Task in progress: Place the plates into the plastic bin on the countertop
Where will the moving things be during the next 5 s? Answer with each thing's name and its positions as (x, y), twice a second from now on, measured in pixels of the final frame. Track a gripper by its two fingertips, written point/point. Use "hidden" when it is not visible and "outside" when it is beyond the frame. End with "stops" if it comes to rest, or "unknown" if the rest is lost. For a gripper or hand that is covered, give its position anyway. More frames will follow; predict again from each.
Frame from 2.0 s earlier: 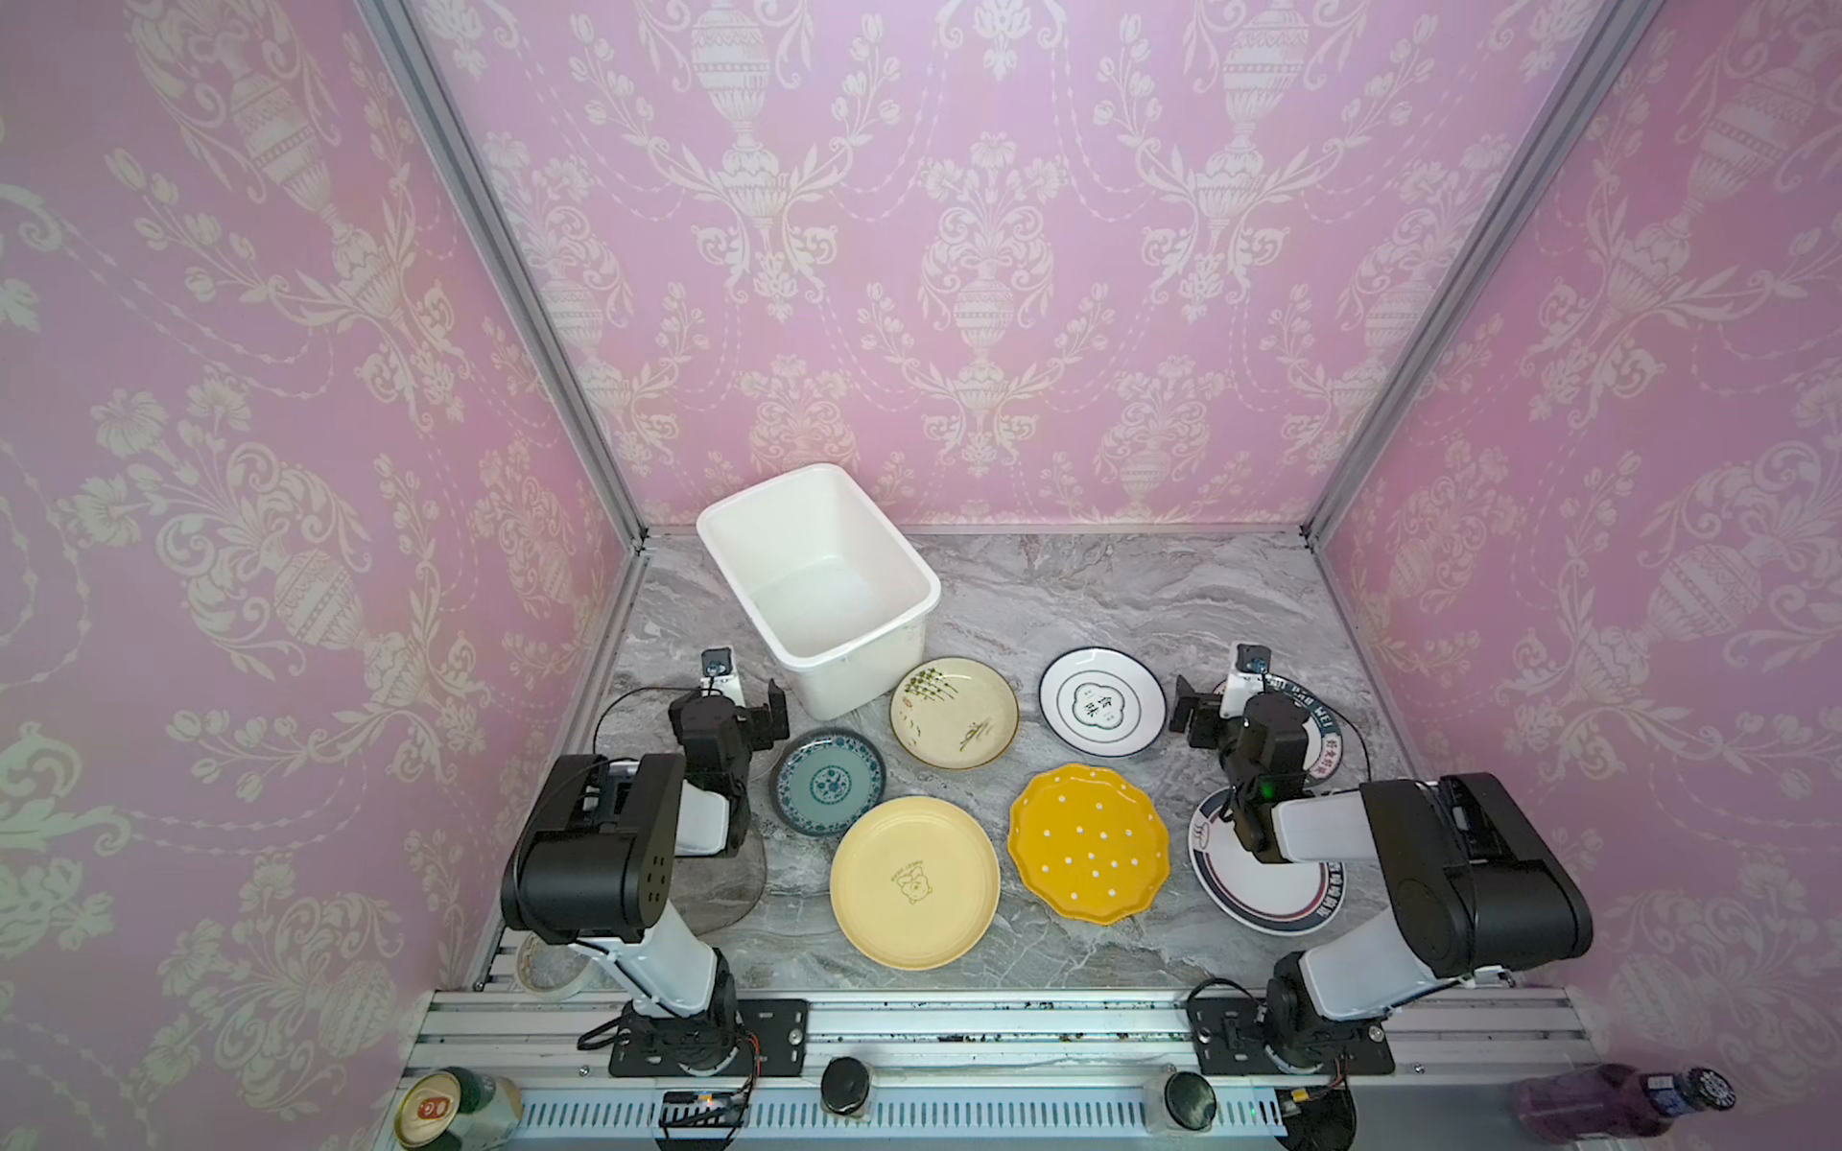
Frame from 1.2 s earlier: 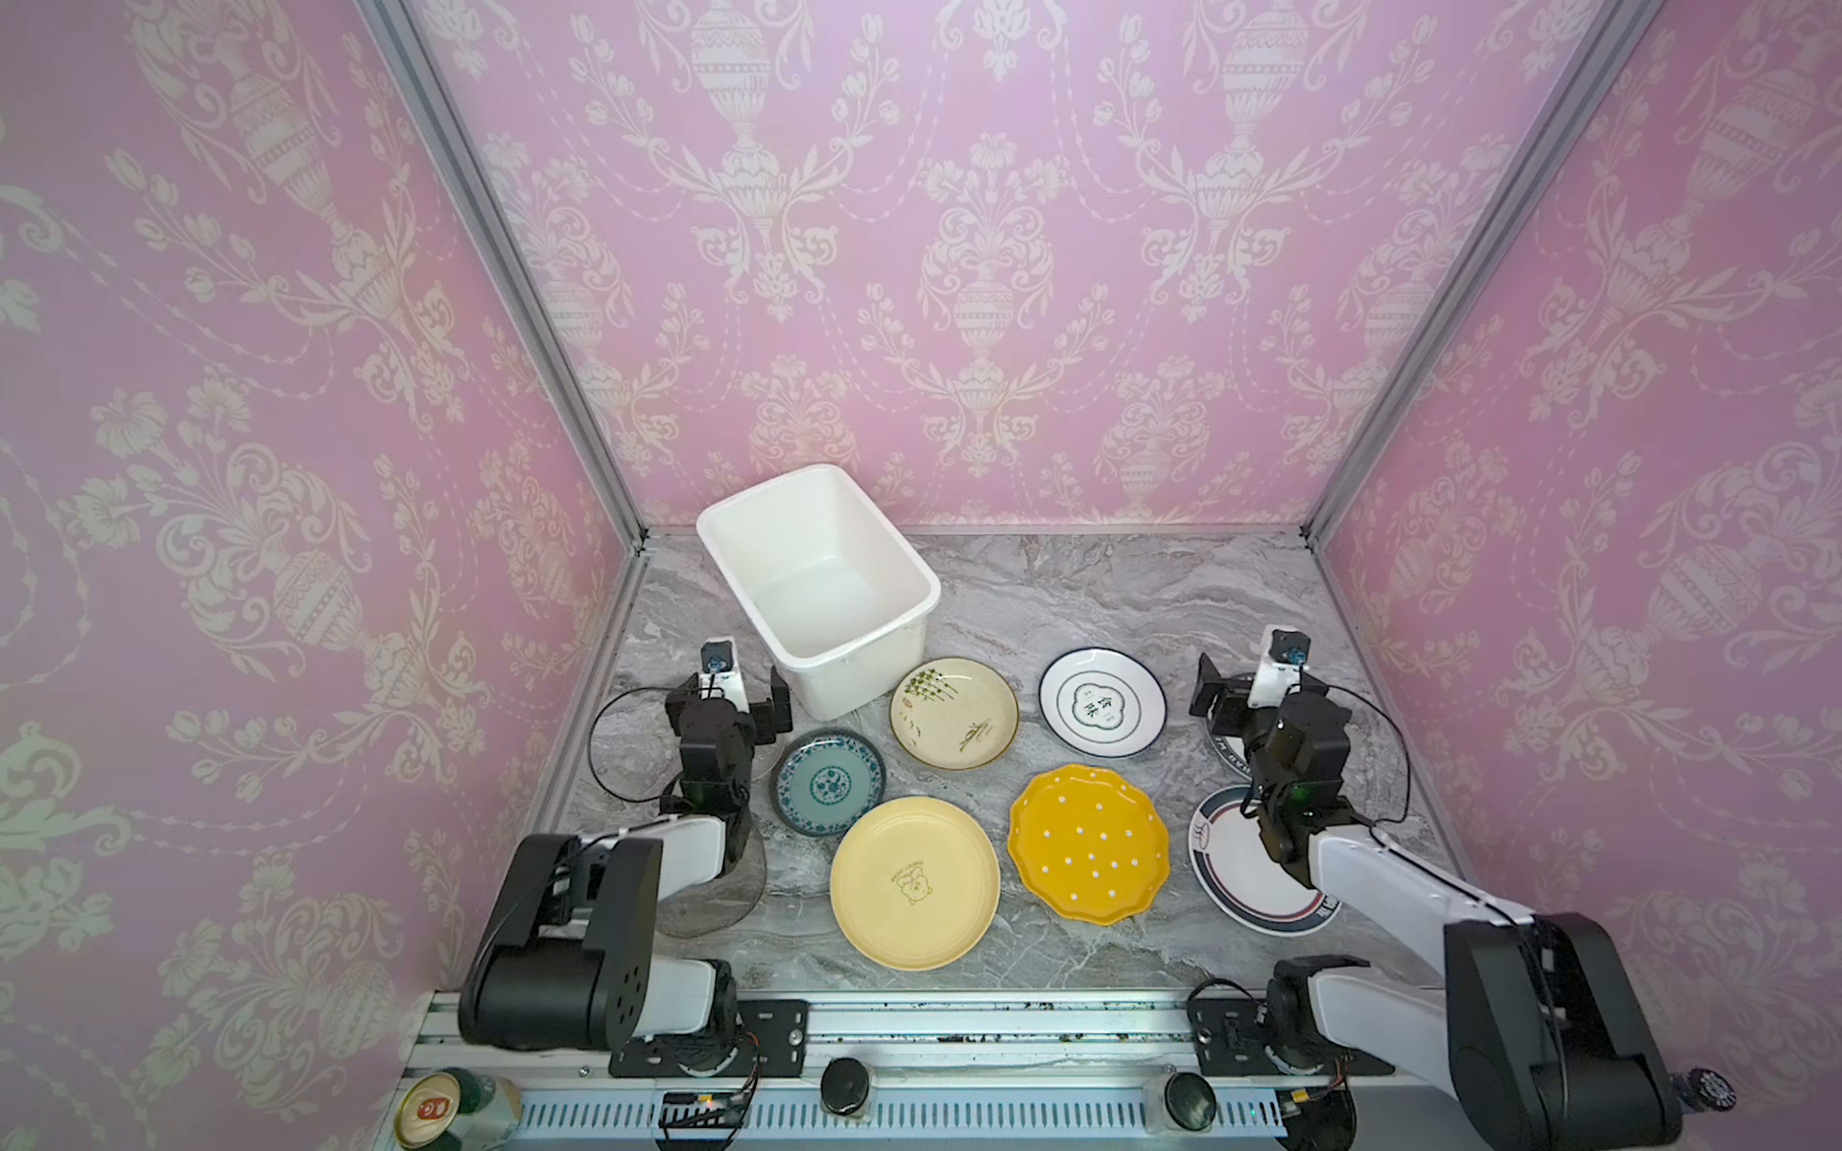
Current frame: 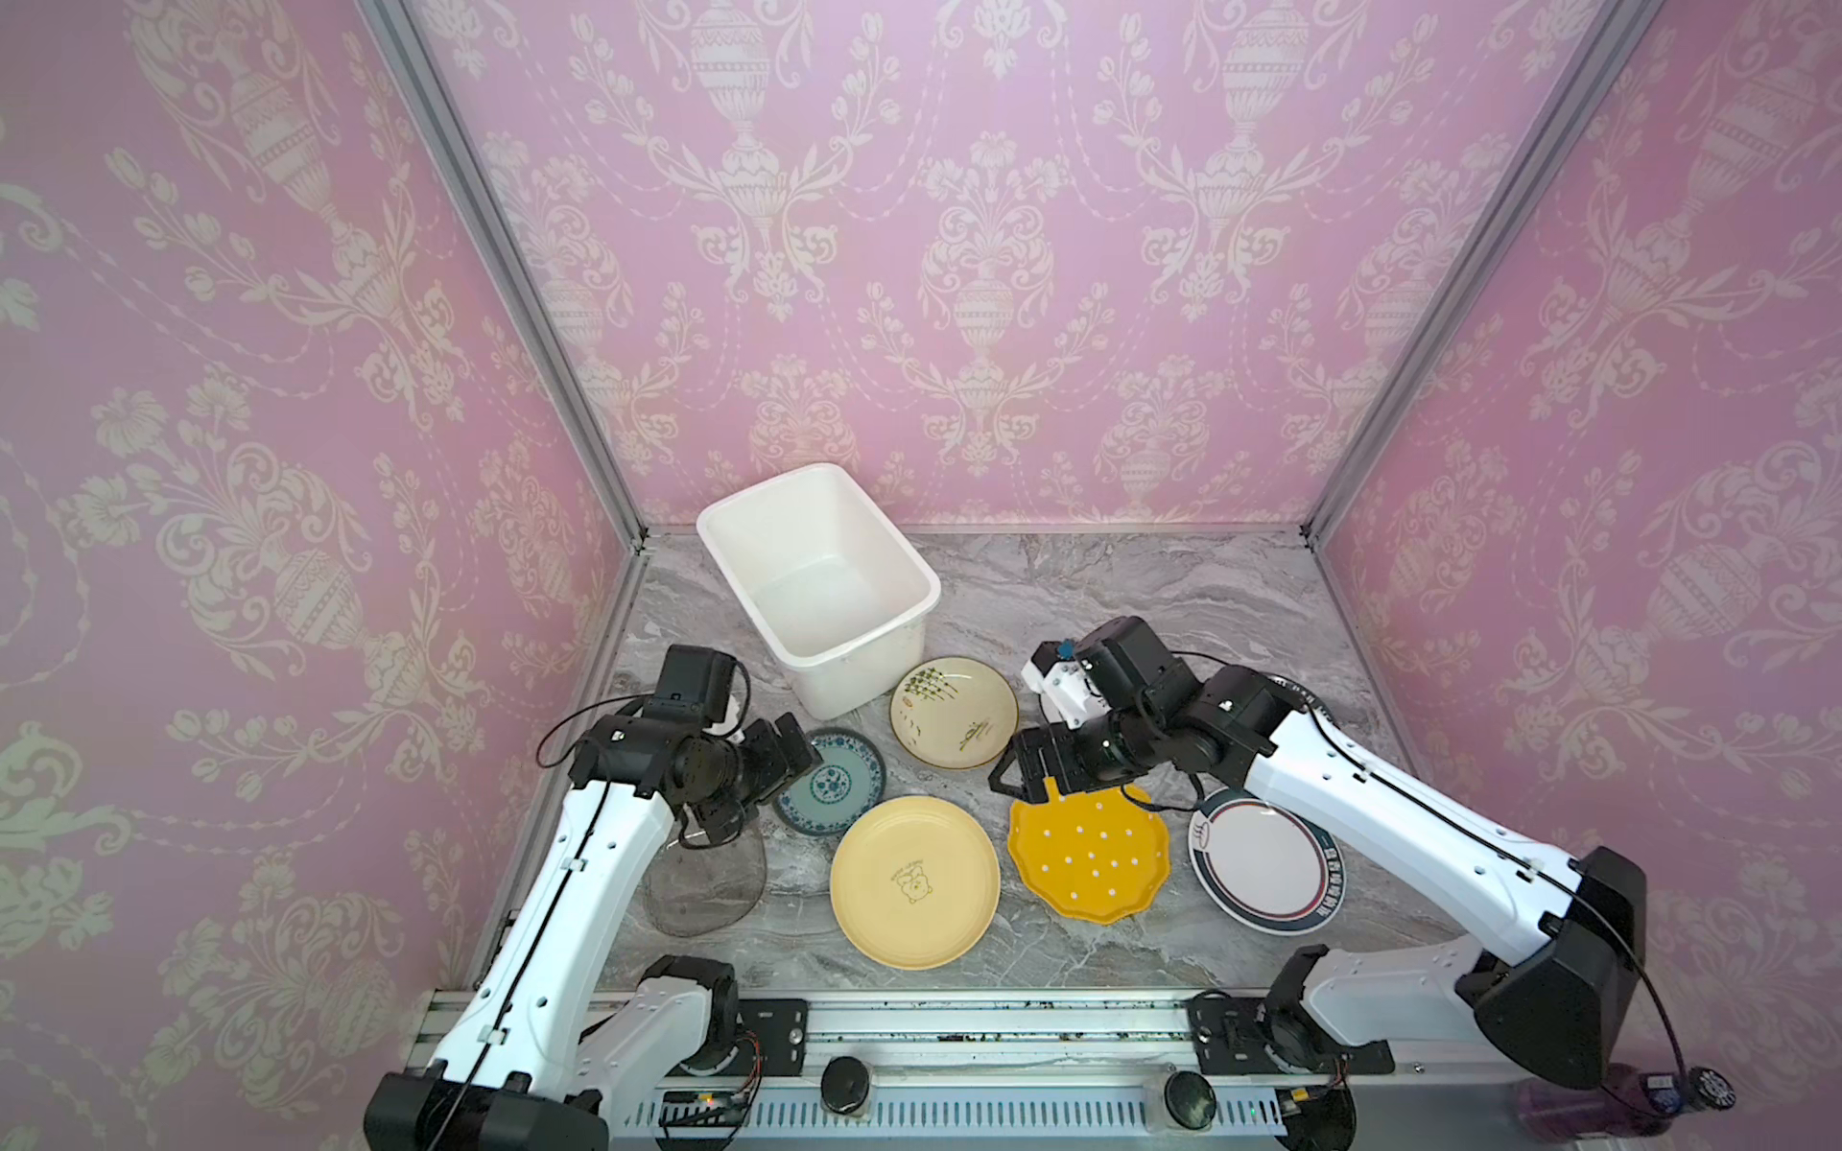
pale yellow plate: (915, 881) (915, 881) (915, 881) (915, 881) (906, 879) (914, 874) (942, 852) (948, 826) (951, 796) (929, 691) (852, 592)
robot's left gripper: (759, 811)/(822, 762) (785, 884)/(860, 855) (798, 901)/(865, 874) (810, 888)/(876, 863) (816, 883)/(880, 858) (817, 874)/(881, 850) (827, 821)/(885, 802) (866, 816)/(893, 809) (878, 804)/(883, 803) (852, 672)/(858, 670) (755, 555)/(762, 552)
robot's right gripper: (992, 784)/(1052, 772) (959, 877)/(1029, 886) (948, 875)/(1014, 903) (951, 886)/(1001, 913) (976, 902)/(982, 905) (994, 902)/(996, 903) (1032, 875)/(1034, 875) (1034, 851)/(1036, 851) (1040, 829)/(1045, 831) (1098, 766)/(1126, 784) (1087, 792)/(1119, 805)

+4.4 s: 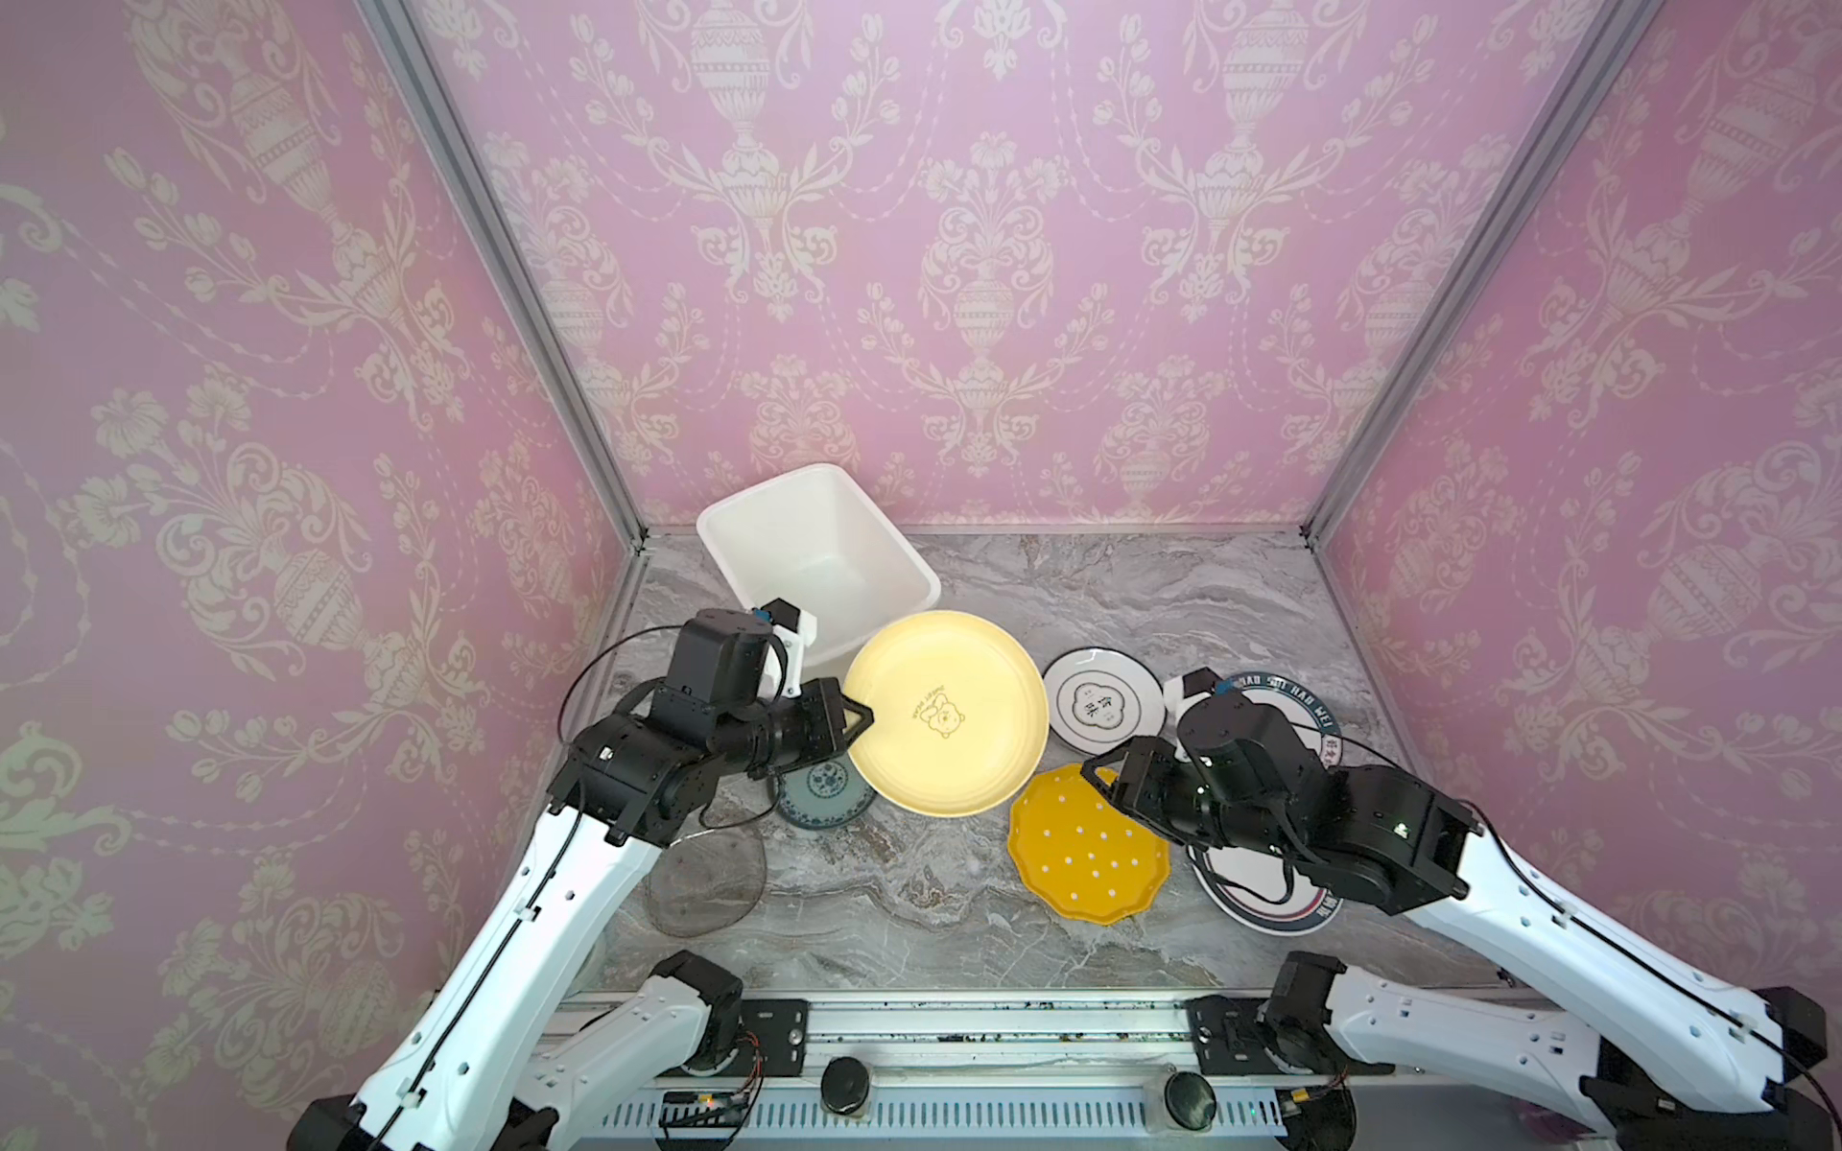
pale yellow plate: (944, 711) (867, 612) (810, 535) (830, 551) (836, 568) (840, 557) (839, 553) (844, 554) (849, 560) (847, 583) (846, 598)
robot's left gripper: (866, 718)/(871, 716) (770, 560)/(777, 557) (746, 541)/(752, 538) (768, 563)/(773, 561) (776, 581)/(782, 578) (791, 581)/(794, 576) (792, 586)/(794, 581) (806, 583)/(807, 577) (813, 590)/(814, 582) (809, 605)/(812, 588) (809, 617)/(816, 585)

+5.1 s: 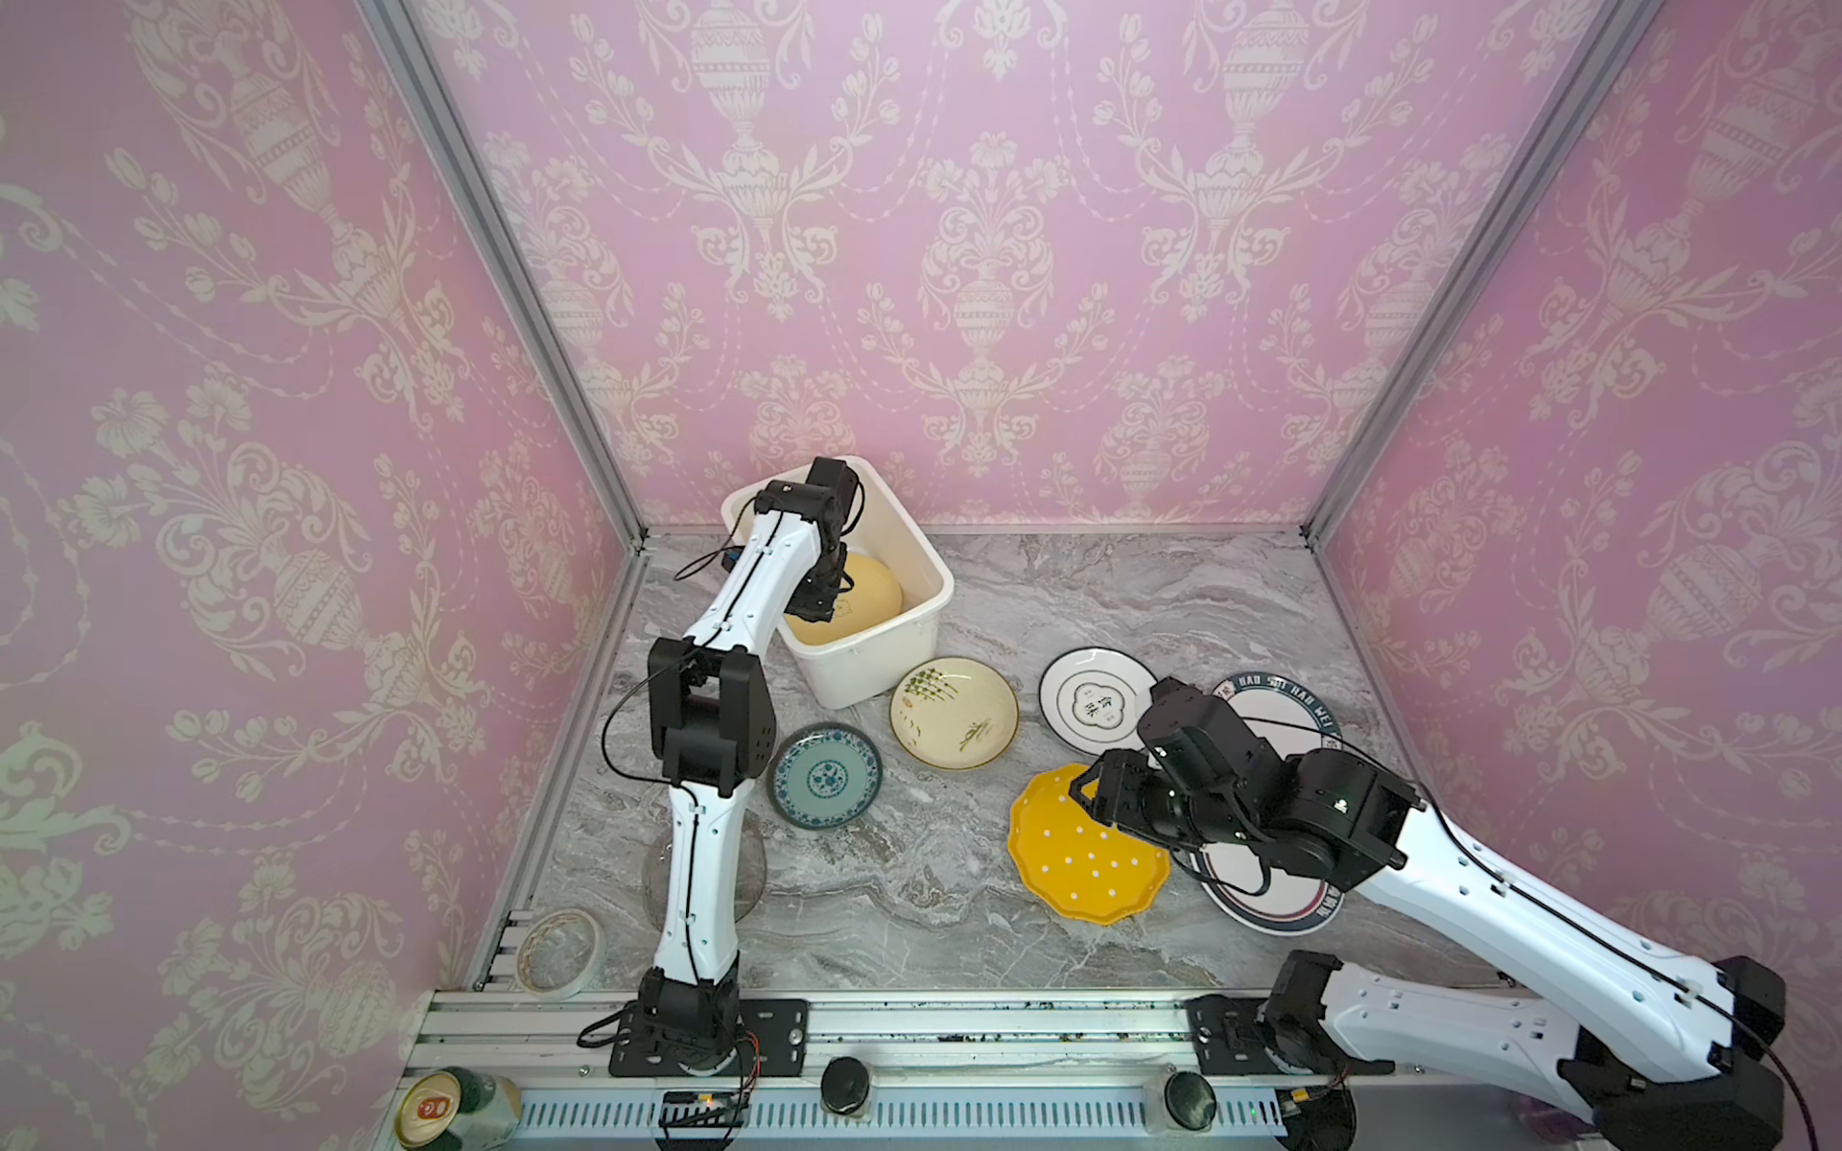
robot's left gripper: (808, 619)/(817, 583) (798, 644)/(813, 598) (791, 642)/(812, 588) (777, 588)/(813, 529) (780, 577)/(853, 546) (839, 695)/(913, 676) (911, 777)/(976, 742) (974, 843)/(1042, 812) (1002, 853)/(1062, 820) stops
robot's right gripper: (1071, 789)/(1108, 804) (1065, 783)/(1111, 800) (1064, 779)/(1113, 798) (1064, 772)/(1114, 791) (1115, 785)/(1165, 806) (1125, 795)/(1183, 827) (1116, 779)/(1172, 811) (1110, 789)/(1167, 815) (1112, 812)/(1169, 835) (1101, 818)/(1149, 842) (1103, 803)/(1138, 822)

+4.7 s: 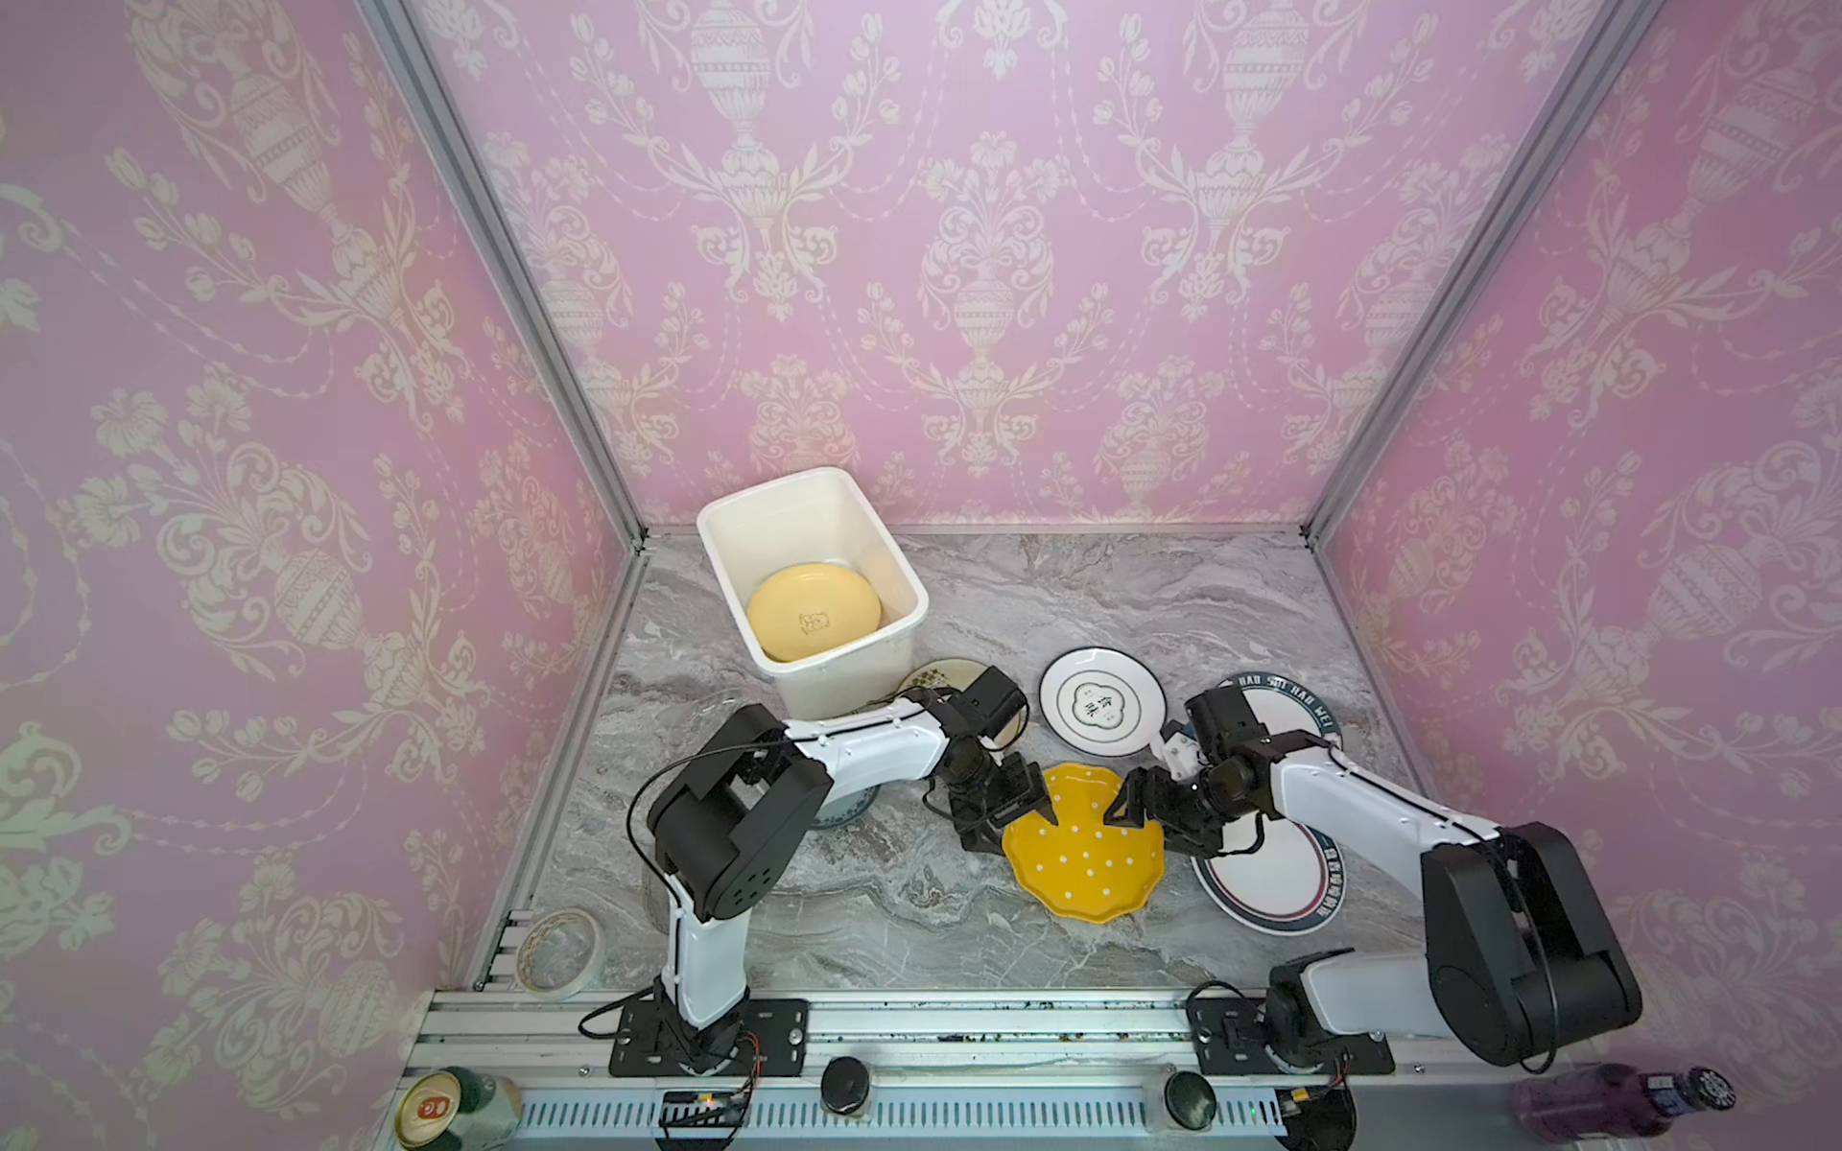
orange-yellow polka-dot plate: (1082, 843) (1074, 834) (1066, 825) (1070, 810) (1077, 794) (1092, 768) (1102, 735) (1040, 669) (896, 575) (820, 545) (797, 535)
robot's left gripper: (1008, 851)/(1057, 824) (1003, 857)/(1050, 829) (1001, 857)/(1045, 831) (997, 852)/(1029, 830) (1019, 833)/(1047, 809) (1028, 822)/(1059, 796) (1004, 719)/(1059, 693) (773, 616)/(838, 583) (648, 689)/(723, 643) (633, 729)/(712, 681) (638, 733)/(722, 689)
robot's right gripper: (1103, 820)/(1147, 842) (1104, 804)/(1131, 820) (1105, 816)/(1120, 830) (1102, 822)/(1110, 832) (1091, 798)/(1101, 812) (1103, 791)/(1110, 800) (1133, 746)/(1141, 755) (1064, 676)/(1074, 687) (904, 583)/(912, 597) (815, 555)/(820, 569) (806, 548)/(809, 560)

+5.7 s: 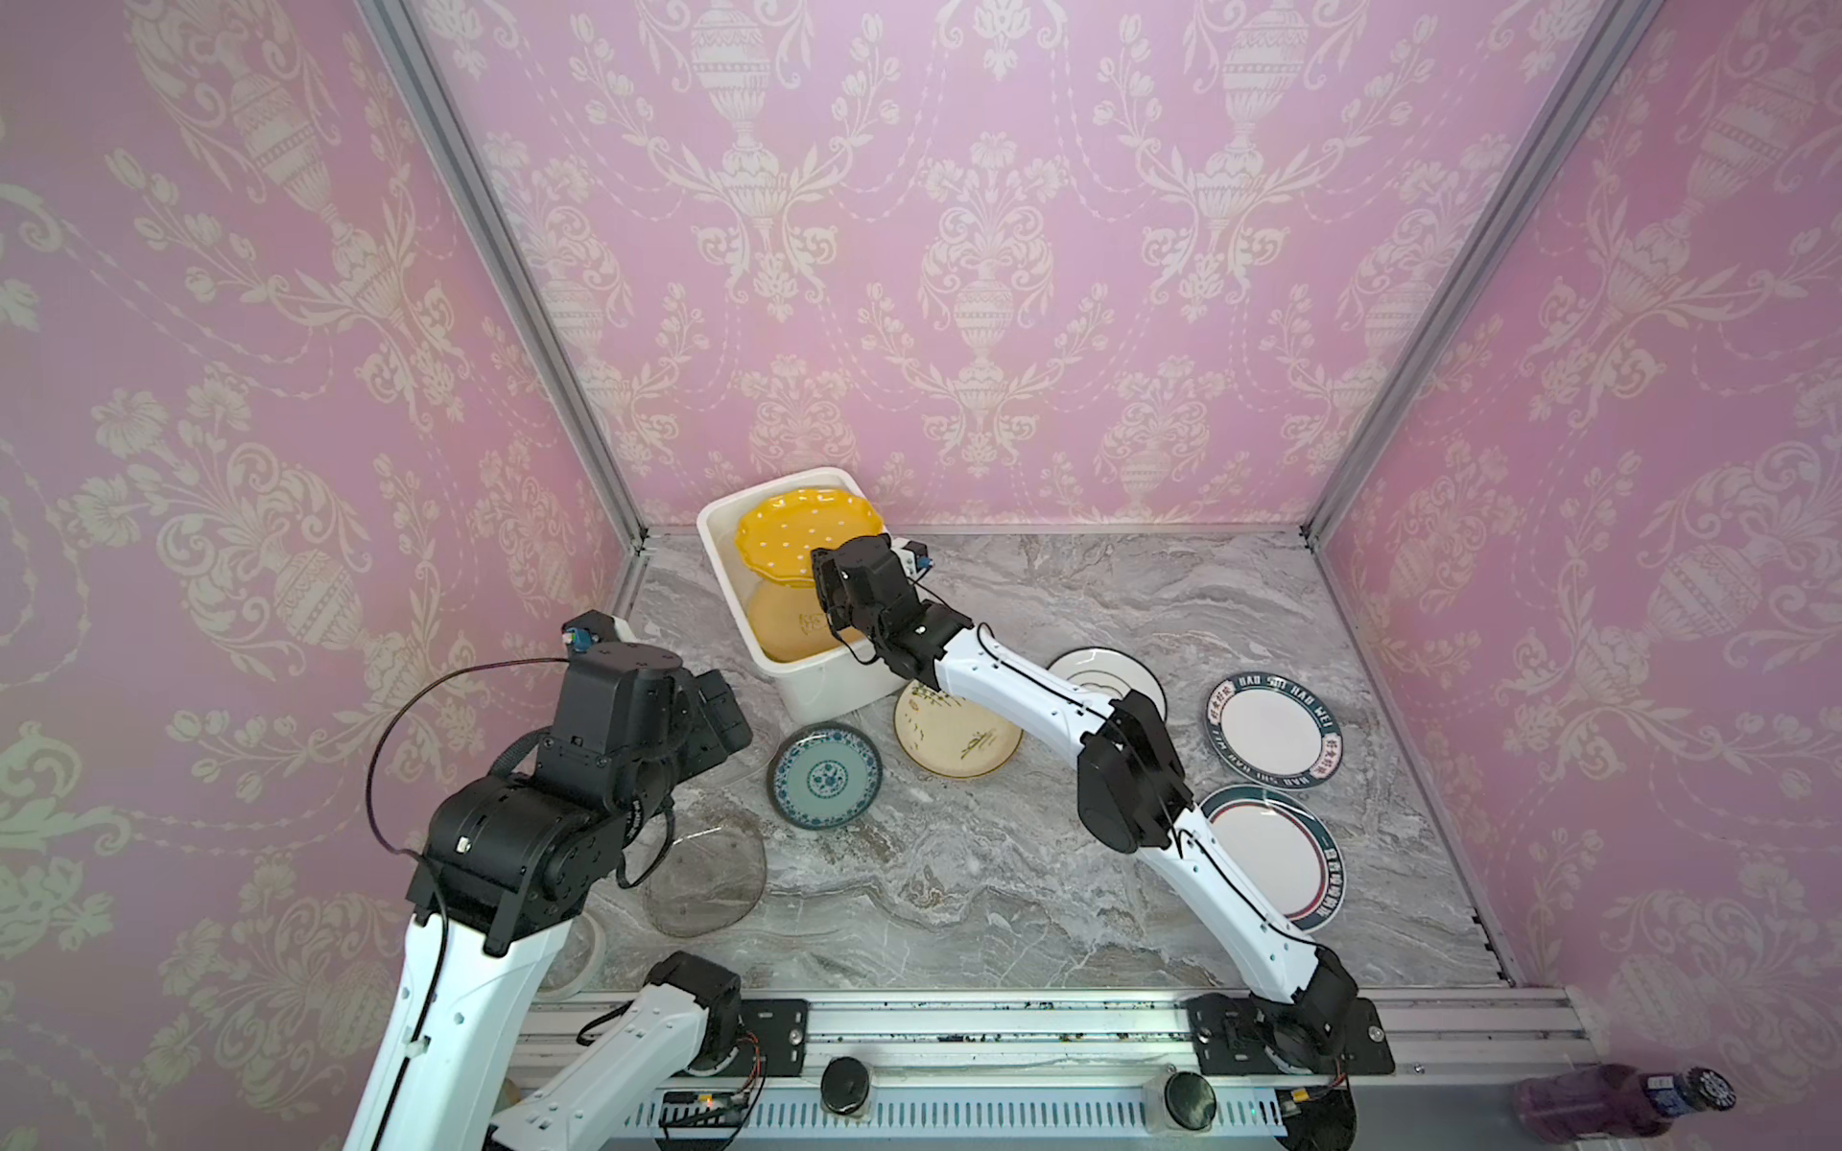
pale yellow plate: (815, 610) (818, 614) (827, 622) (849, 645) (849, 645) (849, 645) hidden hidden hidden hidden hidden
orange-yellow polka-dot plate: (809, 535) (819, 552) (831, 565) (858, 587) (843, 587) (843, 593) (847, 608) (852, 624) (855, 637) stops
white plastic bin: (815, 590) (816, 594) (824, 602) (846, 619) stops
small teal patterned plate: (823, 774) (823, 776) (825, 785) (826, 809) stops
beige floral plate: (958, 719) (958, 719) (967, 728) (993, 751) stops
robot's right gripper: (816, 547)/(818, 559) (822, 561)/(826, 573) (841, 578)/(845, 589) (866, 599)/(871, 611) (850, 598)/(856, 610) (846, 600)/(852, 612) (853, 637)/(860, 648) (848, 631)/(859, 647) (848, 626)/(870, 658) (852, 643)/(884, 685) (847, 633)/(885, 687)

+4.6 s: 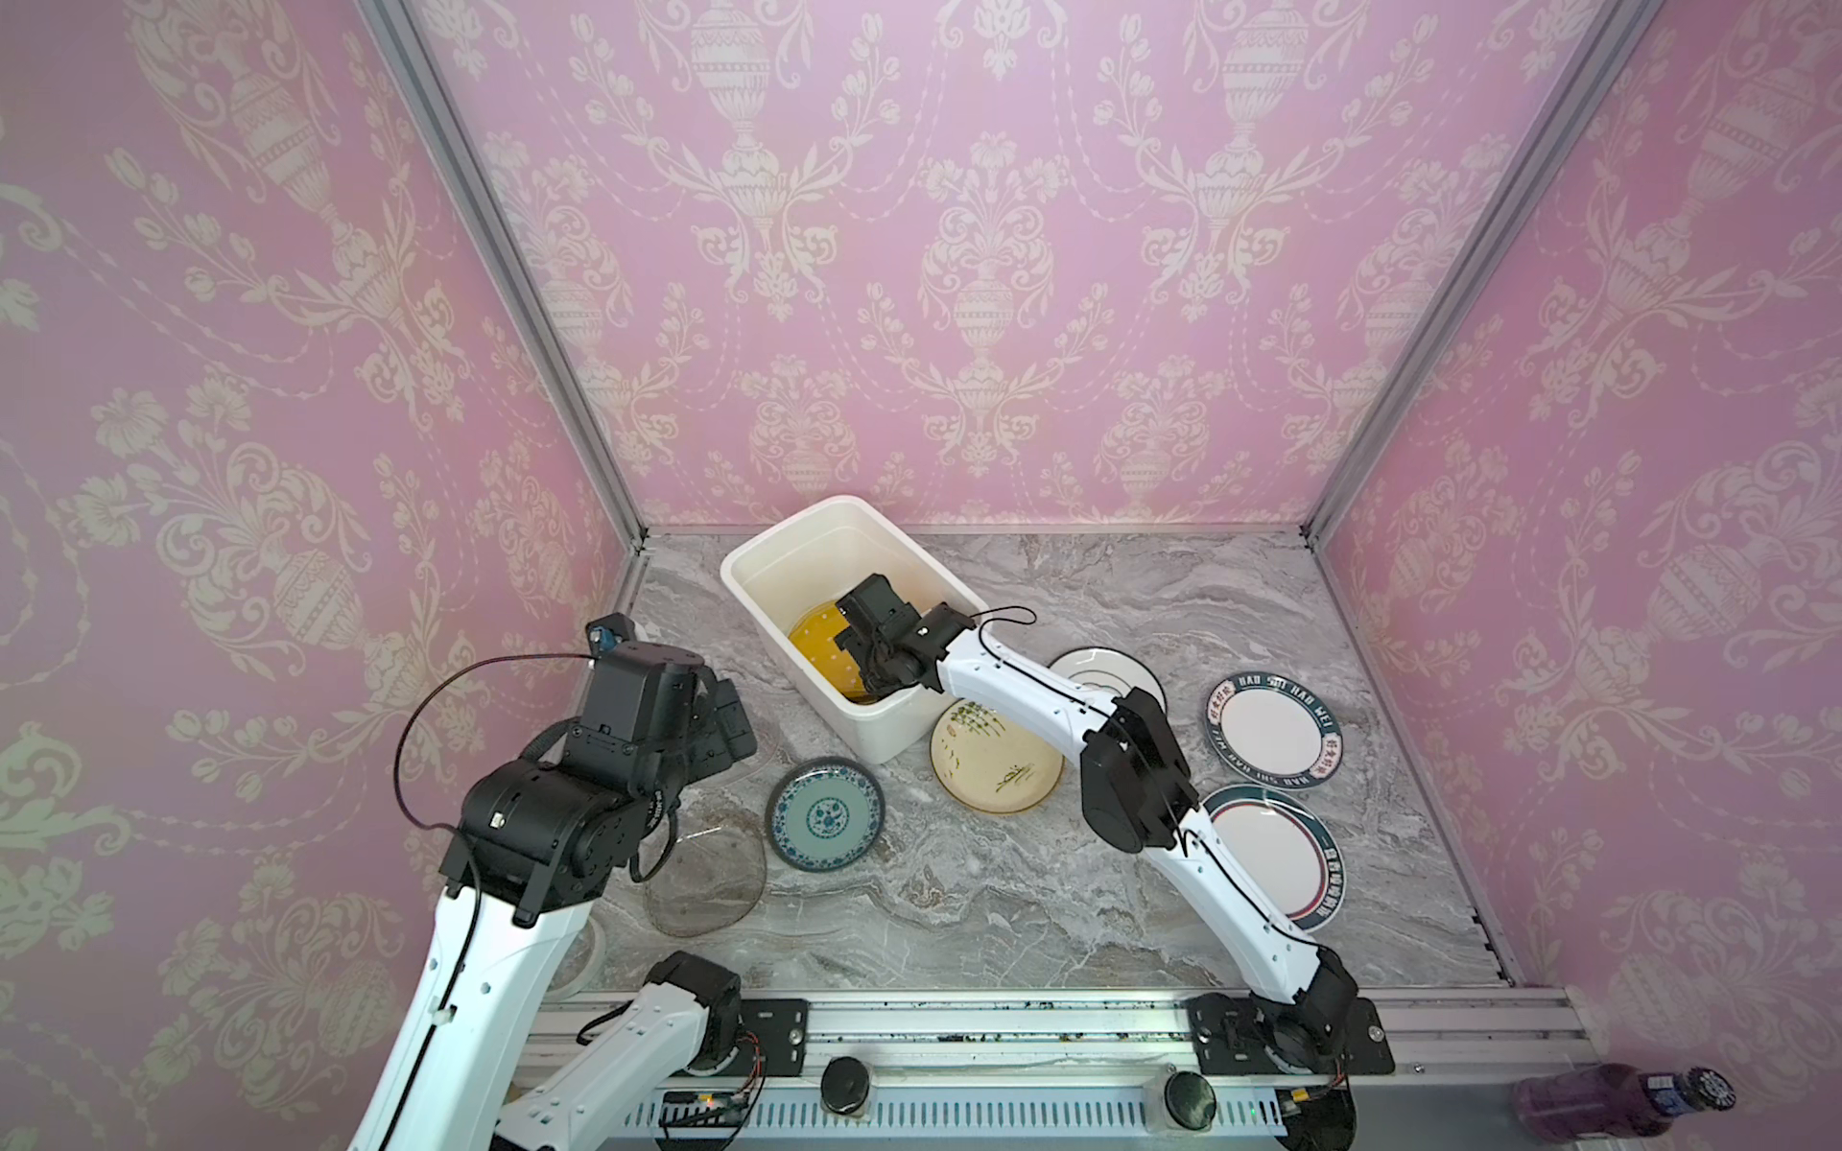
robot's left gripper: (640, 739)/(732, 705) (644, 736)/(738, 703) (640, 736)/(734, 702) (610, 705)/(711, 671) (719, 707)/(802, 687) (893, 682)/(970, 682) (1043, 632)/(1117, 631) (1153, 606)/(1216, 595) (1180, 624)/(1234, 605) (1190, 625)/(1242, 606) (1195, 651)/(1238, 628)
robot's right gripper: (851, 642)/(884, 686) (848, 633)/(887, 686) (849, 626)/(893, 677) (835, 551)/(893, 606) (960, 594)/(1025, 627) (1208, 682)/(1257, 735) (1282, 734)/(1313, 802) (1291, 763)/(1325, 836) (1301, 757)/(1335, 824) (1308, 746)/(1327, 800) (1294, 741)/(1303, 777)

